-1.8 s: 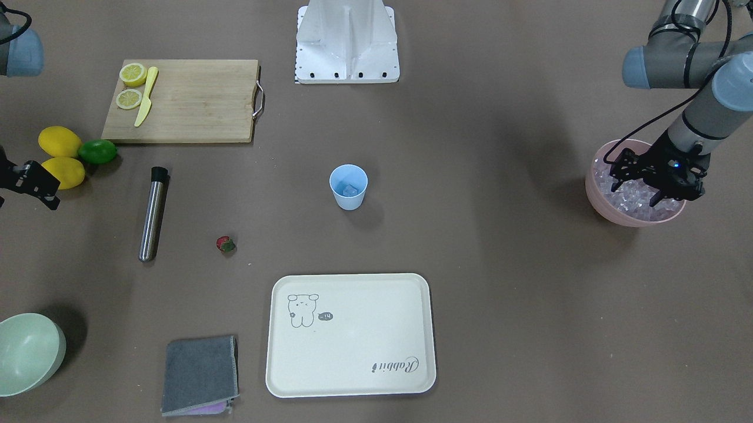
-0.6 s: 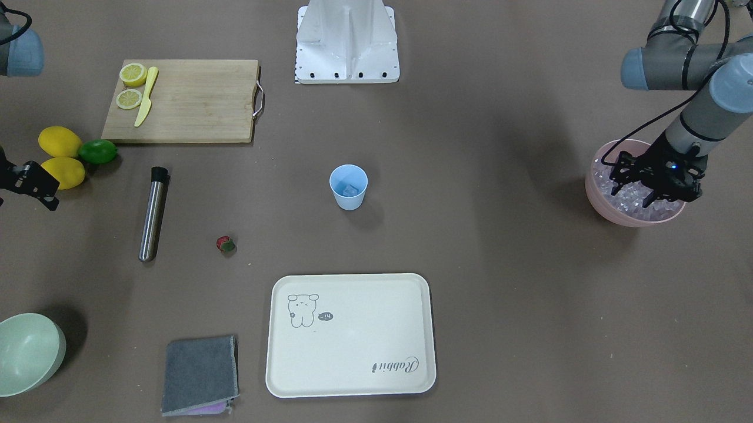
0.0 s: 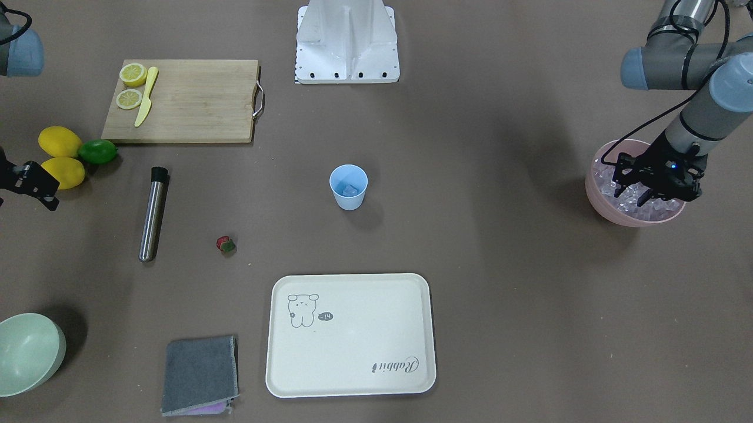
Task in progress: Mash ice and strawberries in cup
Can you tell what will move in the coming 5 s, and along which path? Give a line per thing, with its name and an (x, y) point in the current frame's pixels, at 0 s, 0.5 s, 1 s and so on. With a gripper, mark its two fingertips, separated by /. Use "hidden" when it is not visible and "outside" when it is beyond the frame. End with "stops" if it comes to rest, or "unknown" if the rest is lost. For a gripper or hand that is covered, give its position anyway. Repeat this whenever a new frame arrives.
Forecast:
clear ice cube: (628, 200) (626, 196) (624, 192) (584, 190) (505, 188) (426, 186) (383, 184) (356, 181) (354, 185) (351, 189) (349, 190)
robot's left gripper: (640, 204)/(614, 194) (627, 198)/(615, 193) (628, 193)/(616, 187) (618, 193)/(606, 187) (555, 195)/(542, 190) (440, 191)/(428, 187) (371, 185)/(359, 182) (361, 185)/(349, 182) (359, 182)/(346, 179) (370, 179)/(350, 174) (430, 173)/(387, 163)

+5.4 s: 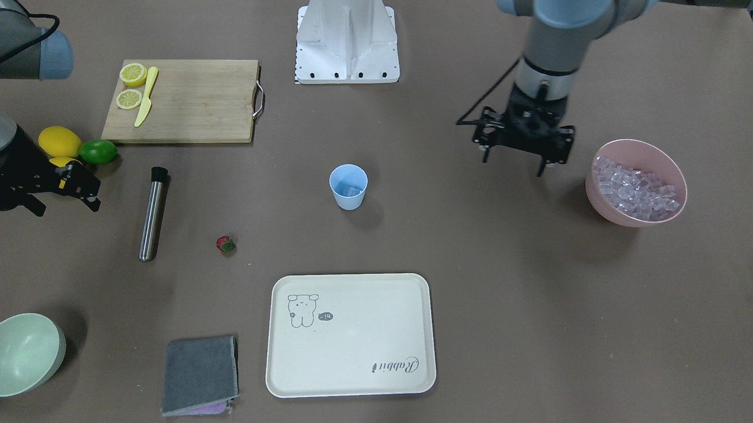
red strawberry: (226, 244) (226, 244) (226, 244) (226, 244) (226, 244) (226, 244) (226, 244) (227, 245) (229, 246) (275, 225) (314, 203)
robot's left gripper: (537, 173)/(489, 160) (702, 170)/(652, 159) outside outside outside outside outside stops
robot's right gripper: (96, 207)/(45, 212) (125, 206)/(76, 209) (158, 205)/(110, 207) (198, 221)/(153, 222) (236, 235)/(192, 236) (242, 238)/(203, 239) (237, 240)/(205, 241) (234, 243)/(206, 244) (235, 245)/(220, 246) (272, 234)/(256, 236) (334, 195)/(318, 196)

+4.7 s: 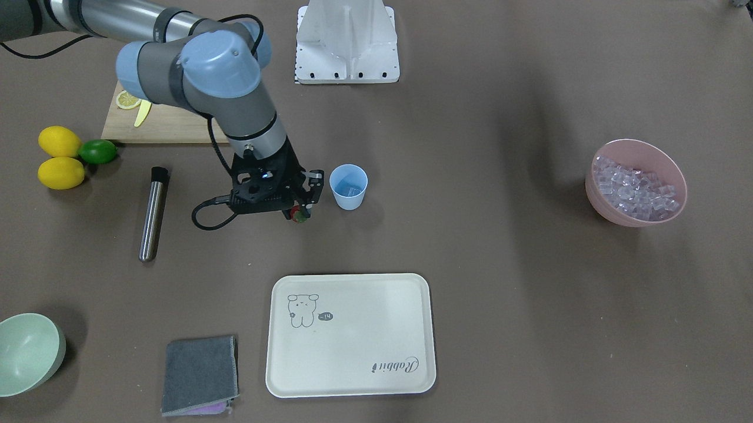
red strawberry: (299, 214) (328, 193) (347, 182) (345, 187) stops
robot's right gripper: (304, 216)/(288, 217) (348, 185)/(332, 186) (355, 179)/(340, 180) (371, 169)/(330, 170) (339, 185)/(293, 184) (259, 211)/(210, 210) (189, 232)/(140, 232) (168, 238)/(122, 239) (167, 236)/(122, 237) (167, 233)/(127, 235) (163, 232)/(131, 233)

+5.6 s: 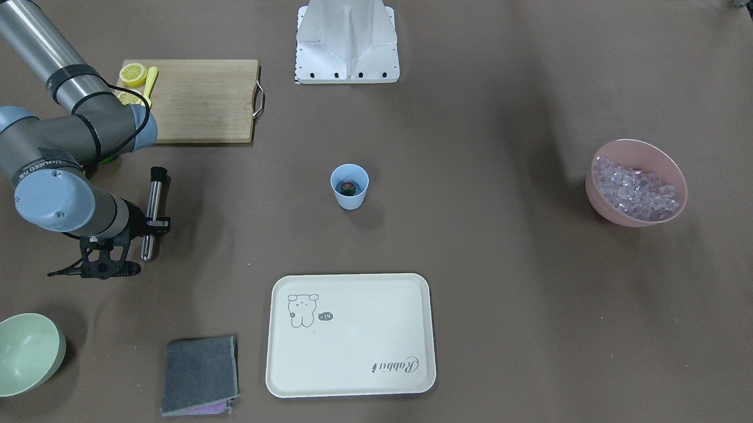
steel muddler with black tip: (153, 214) (168, 203) (183, 192) (223, 171) (271, 147) (319, 124) (334, 138) (348, 152) (358, 148) (364, 123) (358, 139)
robot's right gripper: (157, 232)/(144, 232) (172, 230)/(158, 231) (190, 209)/(176, 213) (217, 190)/(201, 196) (267, 151)/(252, 159) (332, 122)/(318, 131) (358, 126)/(345, 135) (366, 139)/(355, 148) (361, 155)/(351, 163) (373, 120)/(362, 129) (366, 138)/(356, 147)

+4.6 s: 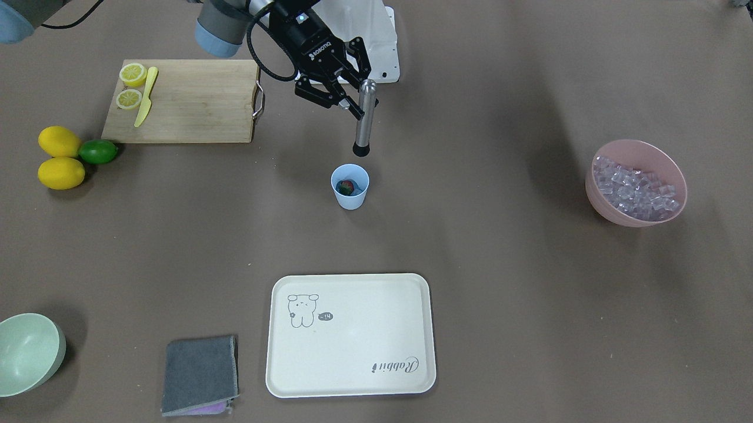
steel muddler with black tip: (365, 119) (357, 143) (350, 167) (349, 156) (315, 125) (281, 94) (214, 108) (171, 133) (143, 164) (127, 190) (117, 213)
robot's right gripper: (374, 112)/(362, 122) (363, 147)/(352, 156) (357, 159)/(346, 168) (366, 150)/(355, 159) (362, 125)/(350, 135) (296, 98)/(281, 107) (217, 109)/(200, 113) (188, 142)/(172, 141) (148, 180)/(133, 180) (132, 213)/(118, 214) (121, 231)/(108, 231)

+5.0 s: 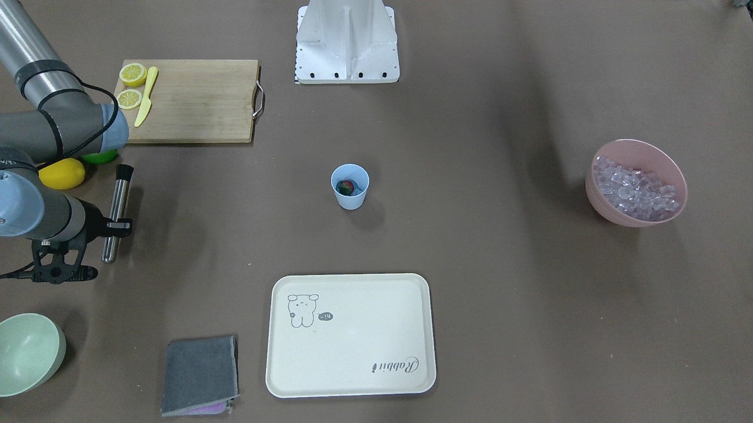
robot's right gripper: (121, 232)/(107, 232) (117, 239)/(103, 239) (120, 239)/(106, 239) (132, 240)/(105, 240) (136, 250)/(87, 251) (72, 262)/(13, 268) outside outside outside stops

